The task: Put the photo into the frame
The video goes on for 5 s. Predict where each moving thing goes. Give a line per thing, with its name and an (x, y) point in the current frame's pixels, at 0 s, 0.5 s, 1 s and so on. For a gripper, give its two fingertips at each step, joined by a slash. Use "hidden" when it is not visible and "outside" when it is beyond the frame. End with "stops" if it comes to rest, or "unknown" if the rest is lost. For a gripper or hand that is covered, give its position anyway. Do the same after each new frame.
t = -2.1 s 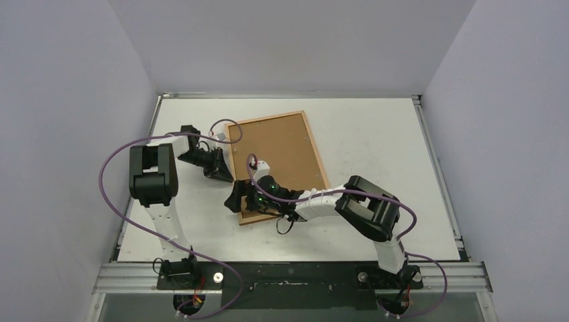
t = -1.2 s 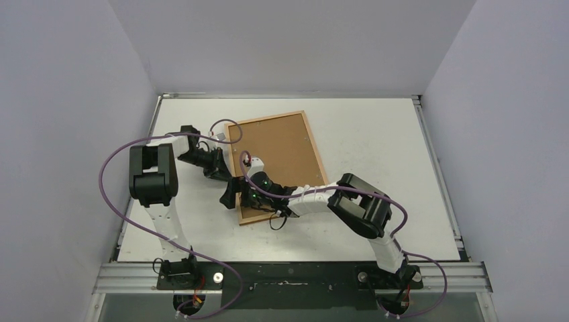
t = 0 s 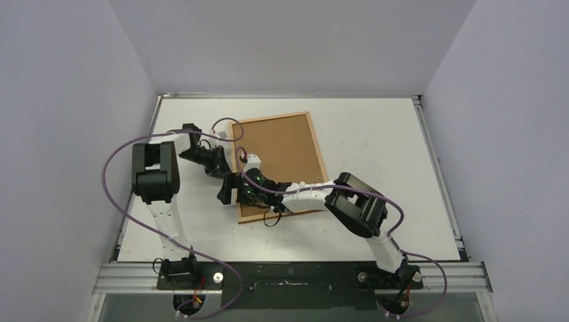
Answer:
wooden picture frame: (277, 166) (279, 166) (281, 166) (283, 166) (284, 166) (284, 166) (284, 167) (285, 169) (286, 172) stops
robot's left gripper: (235, 178)/(235, 178) (235, 180)/(236, 179) (235, 187)/(236, 187) (244, 194)/(245, 194) (245, 183)/(247, 184) (223, 128)/(227, 129) (225, 131)/(232, 131) (228, 135)/(232, 135) (219, 164)/(221, 164) (219, 175)/(221, 175) (218, 177)/(220, 177)
robot's right gripper: (218, 196)/(240, 193) (235, 174)/(256, 173) (315, 133)/(336, 140) (302, 134)/(320, 141) (300, 135)/(319, 140) (309, 139)/(331, 144) (300, 190)/(322, 194) (300, 203)/(320, 210) (313, 194)/(333, 202) (282, 175)/(304, 173) (243, 190)/(256, 178)

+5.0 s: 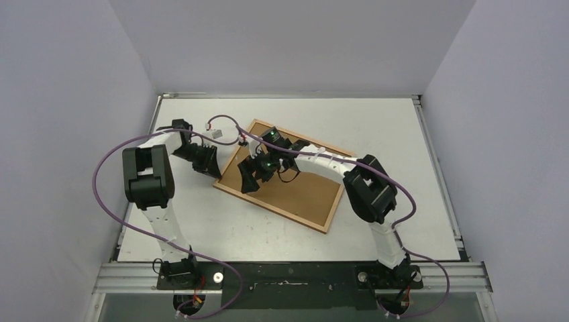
wooden picture frame: (287, 175) (287, 175) (287, 175) (287, 175) (287, 175) (287, 180) (287, 201) (289, 200) (290, 200) (288, 200) (281, 204)
robot's left gripper: (218, 177)/(220, 177) (218, 177)/(220, 177) (218, 177)/(220, 177) (218, 177)/(220, 177) (218, 177)/(220, 177) (218, 178)/(220, 178) (223, 170)/(226, 170) (210, 163)/(213, 162) (219, 193)/(222, 193) (230, 172)/(232, 171) (232, 165)/(234, 165)
robot's right gripper: (242, 192)/(254, 179) (236, 202)/(246, 188) (237, 204)/(247, 190) (236, 205)/(246, 191) (237, 210)/(246, 196) (235, 214)/(244, 199) (224, 213)/(237, 199) (269, 160)/(286, 154) (311, 162)/(330, 163) (314, 181)/(332, 183) (307, 188)/(326, 189)

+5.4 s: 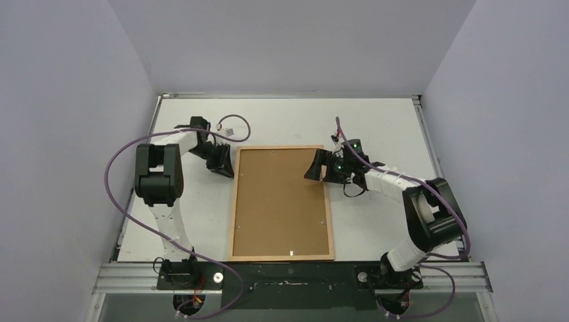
wooden picture frame: (281, 204) (288, 204) (288, 204) (288, 202) (289, 193) (289, 190) (289, 190) (289, 190) (291, 190) stops
robot's left gripper: (232, 176)/(234, 176) (236, 188)/(238, 189) (233, 194)/(234, 195) (237, 203)/(238, 204) (246, 212)/(248, 213) (221, 172)/(224, 173) (216, 173)/(219, 172) (221, 181)/(223, 181) (223, 190)/(225, 190) (219, 184)/(222, 184) (227, 182)/(230, 180)
robot's right gripper: (306, 176)/(324, 179) (293, 143)/(310, 147) (318, 139)/(337, 145) (300, 140)/(318, 145) (255, 126)/(272, 129) (303, 105)/(323, 111) (332, 169)/(353, 179) (334, 184)/(355, 194) (334, 178)/(356, 186) (308, 151)/(331, 153) (246, 163)/(265, 161)

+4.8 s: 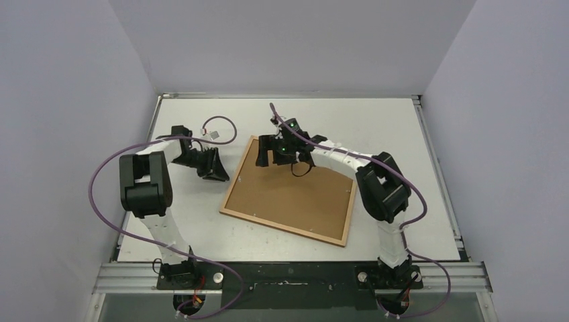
robot's left gripper: (226, 179)/(229, 178) (229, 184)/(231, 183) (231, 184)/(232, 183) (231, 183)/(232, 183) (231, 183)/(232, 183) (231, 183)/(232, 183) (231, 183)/(232, 182) (196, 155)/(213, 154) (159, 144)/(184, 148) (175, 161)/(196, 164) (181, 166)/(200, 170)
robot's right gripper: (258, 163)/(278, 161) (234, 169)/(250, 166) (229, 180)/(244, 176) (227, 180)/(241, 176) (224, 183)/(238, 179) (224, 183)/(238, 179) (226, 182)/(241, 177) (257, 160)/(279, 145) (265, 204)/(284, 184) (259, 237)/(270, 215) (263, 234)/(272, 218)

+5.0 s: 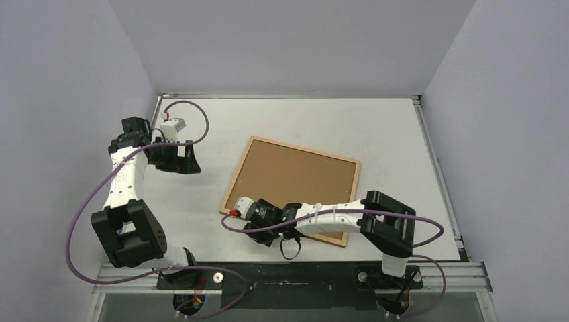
wooden picture frame: (294, 189) (294, 189) (292, 183) (291, 177) (287, 169) (288, 172) (286, 162) (286, 151) (285, 150) (288, 142) (291, 132)
robot's left gripper: (181, 166)/(200, 170) (186, 167)/(206, 172) (198, 162)/(209, 184) (212, 163)/(217, 191) (218, 157)/(219, 185) (235, 147)/(233, 166) (233, 148)/(232, 153) (227, 139)/(227, 145) (226, 140)/(225, 146) (224, 139)/(224, 145) (220, 131)/(220, 140)
robot's right gripper: (264, 234)/(272, 218) (269, 225)/(271, 221) (258, 201)/(261, 197) (259, 197)/(262, 193) (259, 177)/(262, 174) (255, 176)/(258, 172) (248, 167)/(262, 152) (284, 159)/(298, 130) (294, 175)/(299, 144) (292, 160)/(295, 142) (288, 156)/(292, 140)

